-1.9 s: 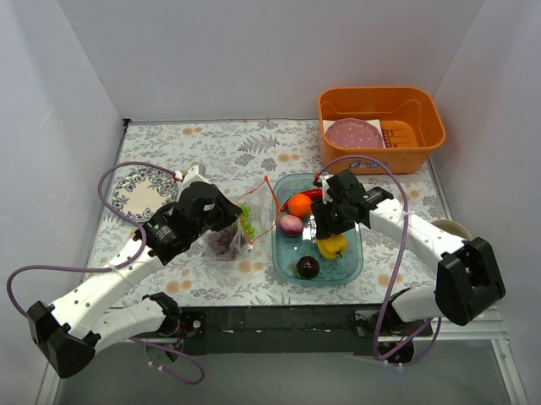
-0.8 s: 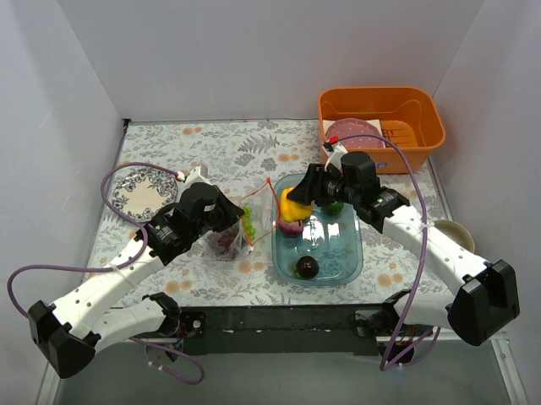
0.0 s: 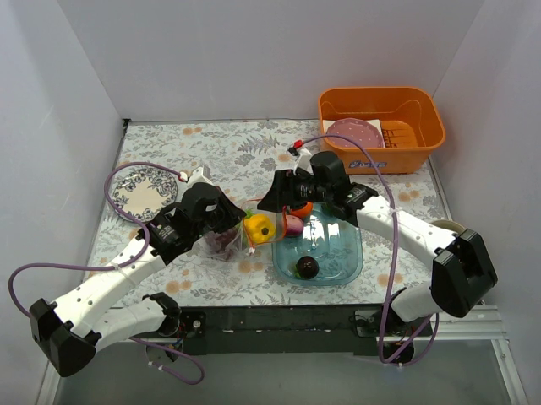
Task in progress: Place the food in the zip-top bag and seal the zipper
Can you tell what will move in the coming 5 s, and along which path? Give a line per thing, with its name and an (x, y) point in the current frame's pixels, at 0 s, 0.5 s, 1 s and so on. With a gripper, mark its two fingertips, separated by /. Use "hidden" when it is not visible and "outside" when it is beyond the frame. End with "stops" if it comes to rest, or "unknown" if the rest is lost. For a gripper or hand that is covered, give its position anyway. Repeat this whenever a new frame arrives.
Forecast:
clear zip-top bag with orange zipper: (243, 228) (242, 226) (241, 225) (237, 215) (233, 205) (219, 215) (218, 223) (224, 223) (228, 224) stops
yellow bell pepper: (260, 229) (259, 228) (258, 228) (243, 220) (227, 212) (221, 221) (225, 227) (231, 227) (235, 228) stops
green grapes: (246, 224) (245, 224) (244, 224) (241, 212) (238, 200) hidden hidden hidden hidden hidden hidden
dark purple grapes: (222, 240) (221, 240) (221, 240) (236, 227) (252, 214) (215, 240) (199, 245) (203, 244) (207, 243) stops
robot's left gripper: (243, 213)/(244, 212) (242, 211)/(243, 210) (241, 211)/(242, 210) (201, 185)/(202, 184) (208, 214)/(209, 213) (189, 197)/(191, 196) (213, 213)/(214, 212) (224, 208)/(225, 208) (226, 208)/(227, 207) (230, 210)/(232, 210) (231, 210)/(232, 210)
robot's right gripper: (258, 205)/(274, 202) (277, 208)/(292, 206) (280, 228)/(281, 228) (242, 179)/(242, 179) (223, 180)/(223, 180) (226, 186)/(226, 186) (250, 222)/(257, 221) (282, 216)/(300, 212) (290, 222)/(309, 221) (284, 223)/(304, 224) (286, 224)/(301, 225)

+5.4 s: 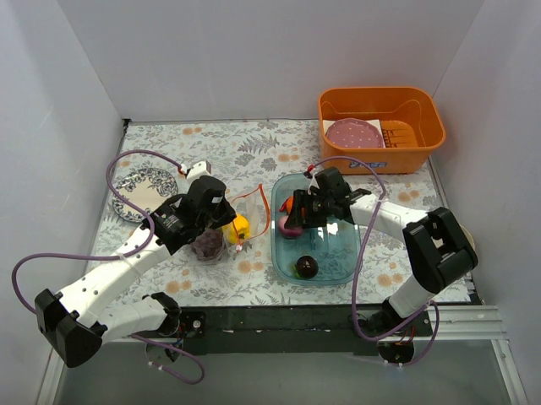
purple onion: (291, 227) (292, 223) (290, 236) (290, 242) (289, 242) (288, 241) (288, 241) (291, 239) (286, 222) (268, 212) (252, 217)
red chili pepper: (302, 197) (302, 197) (302, 197) (302, 197) (304, 199) (306, 200) (309, 201) (310, 202) (311, 202) (312, 202) hidden
dark round fruit: (306, 267) (306, 267) (306, 267) (306, 267) (303, 268) (298, 268) (295, 268) stops
robot's right gripper: (286, 226)/(300, 226) (289, 223)/(302, 223) (294, 218)/(301, 218) (288, 227)/(304, 227) (286, 241)/(301, 240) (283, 240)/(297, 238) (283, 239)/(295, 238) (286, 238)/(299, 236) (289, 224)/(302, 221) (263, 213)/(275, 210) (243, 213)/(254, 211)

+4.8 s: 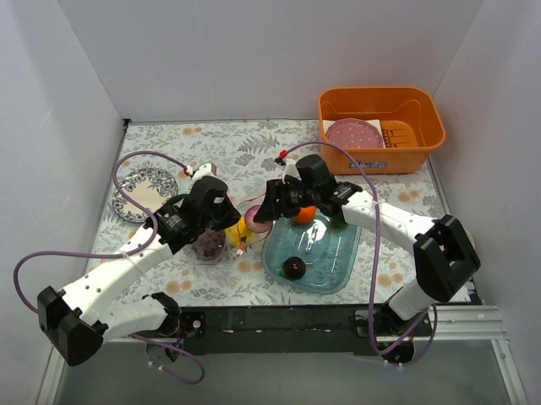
yellow bell pepper: (238, 230) (242, 232) (246, 230) (247, 229) stops
purple onion: (258, 219) (246, 214) (246, 214) (243, 215) (239, 217) (226, 230) (226, 230) (223, 228) stops
robot's right gripper: (255, 218)/(267, 216) (238, 215)/(250, 212) (242, 215)/(254, 211) (235, 220)/(250, 215) (244, 215)/(252, 212) (246, 223)/(249, 222) (267, 219)/(280, 216) (295, 245)/(318, 244) (305, 213)/(328, 216) (297, 206)/(318, 209) (296, 204)/(314, 208)

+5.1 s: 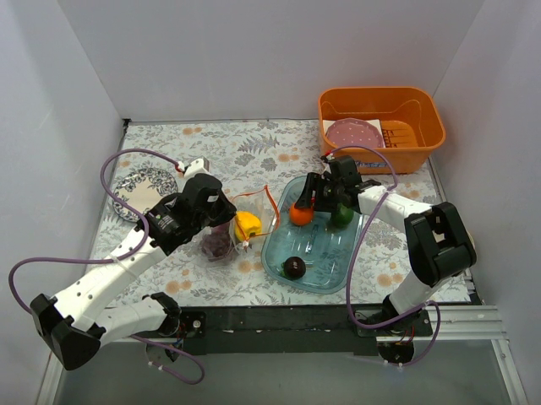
orange fruit: (301, 213) (298, 215) (298, 218) (300, 212) (288, 212) (266, 223) (266, 221) (265, 221) (257, 216) (247, 207) (242, 206)
robot's right gripper: (297, 205)/(311, 208) (295, 207)/(307, 209) (295, 211)/(308, 212) (299, 204)/(312, 205) (276, 200)/(288, 198) (256, 200)/(267, 198) (267, 210)/(282, 205) (261, 230)/(278, 223) (255, 226)/(268, 220) (242, 217)/(256, 212) (250, 212)/(264, 206)

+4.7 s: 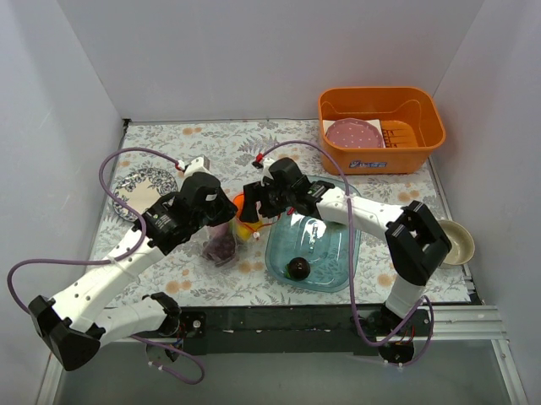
clear zip-top bag with orange zipper: (235, 225) (234, 226) (233, 226) (234, 226) (231, 226) (229, 228) (231, 228) (235, 223) (238, 213) (242, 202) (233, 214)
yellow bell pepper: (248, 226) (247, 226) (246, 227) (246, 226) (243, 226) (241, 228) (243, 229) (246, 227) (251, 219) (256, 211) (243, 220)
purple onion: (219, 226) (217, 226) (216, 227) (216, 228) (213, 232) (212, 233) (212, 233) (215, 229) (227, 217) (239, 206) (221, 222)
orange fruit: (244, 206) (241, 206) (237, 206) (235, 206) (231, 206) (229, 208) (228, 209) (228, 207) (231, 199) (233, 190) (226, 200)
dark purple grapes: (221, 248) (221, 249) (221, 250) (221, 251) (222, 253) (218, 254) (217, 253) (223, 249) (239, 239) (255, 229) (226, 242)
robot's left gripper: (235, 208)/(236, 207) (233, 207)/(235, 207) (234, 208)/(235, 207) (233, 207)/(235, 207) (235, 208)/(236, 207) (228, 206)/(229, 205) (225, 206)/(226, 206) (224, 206)/(226, 205) (224, 206)/(225, 205) (216, 203)/(218, 202) (205, 197)/(207, 196)
robot's right gripper: (241, 218)/(258, 211) (255, 202)/(258, 201) (245, 218)/(248, 217) (248, 209)/(250, 208) (239, 216)/(242, 215) (231, 222)/(235, 220) (247, 202)/(260, 197) (264, 208)/(277, 205) (266, 216)/(266, 216) (243, 192)/(243, 192) (246, 200)/(246, 200)

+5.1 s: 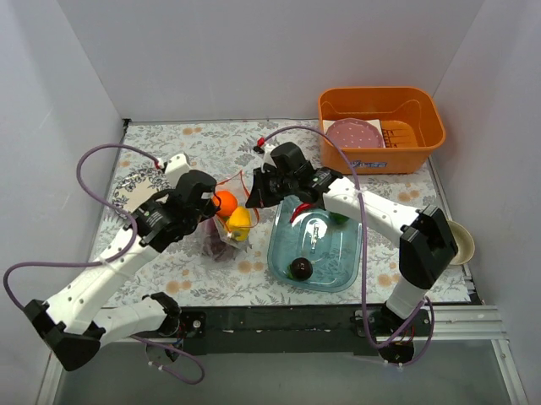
yellow bell pepper: (238, 224) (242, 230) (244, 232) (244, 233) (244, 233) (243, 234) stops
orange fruit: (224, 203) (232, 208) (234, 209) stops
green lime: (339, 213) (340, 212) (340, 211) (341, 211) (340, 211) (338, 213) (334, 216) (330, 216) (312, 208) (283, 216) (254, 223)
robot's left gripper: (209, 202)/(210, 201) (222, 203)/(223, 203) (227, 205)/(228, 204) stops
robot's right gripper: (246, 205)/(246, 205) (257, 209)/(269, 207) (308, 204)/(329, 205) (326, 207)/(348, 207) (327, 204)/(349, 204) (328, 207)/(348, 206) (325, 213)/(346, 212) (323, 214)/(341, 213) (304, 204)/(320, 203) (258, 211)/(271, 207) (232, 225)/(244, 220)

